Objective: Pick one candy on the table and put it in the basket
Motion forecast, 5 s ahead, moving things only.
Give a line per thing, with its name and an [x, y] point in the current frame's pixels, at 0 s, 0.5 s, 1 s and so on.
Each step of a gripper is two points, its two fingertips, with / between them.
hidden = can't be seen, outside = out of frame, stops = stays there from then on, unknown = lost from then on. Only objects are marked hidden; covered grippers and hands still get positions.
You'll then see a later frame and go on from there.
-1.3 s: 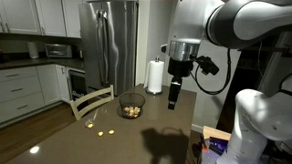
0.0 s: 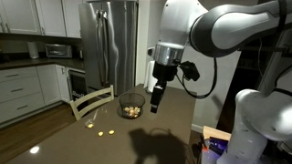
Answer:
gripper: [159, 100]/[154, 111] [130, 102]/[121, 111] [114, 106]/[106, 114] [112, 113]/[104, 121] [114, 116]/[106, 126] [113, 119]/[105, 130] [115, 121]/[109, 132] [112, 121]/[107, 133] [113, 122]/[108, 134] [114, 129]/[110, 140] [113, 135]/[112, 140]

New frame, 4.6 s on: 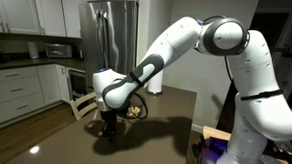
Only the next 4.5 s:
yellow wrapped candy: [111, 132] [110, 136] [110, 132] [111, 119] [113, 104] [119, 95] [129, 96] [135, 94] [133, 100] [132, 110]
gripper: [114, 131]/[110, 140] [113, 136]/[112, 139] [112, 135]/[112, 136] [112, 117]/[112, 117] [113, 100]/[113, 101] [120, 96]/[120, 96] [130, 97]/[130, 97] [136, 94]/[136, 95] [138, 94]/[133, 96] [139, 93]/[130, 97]

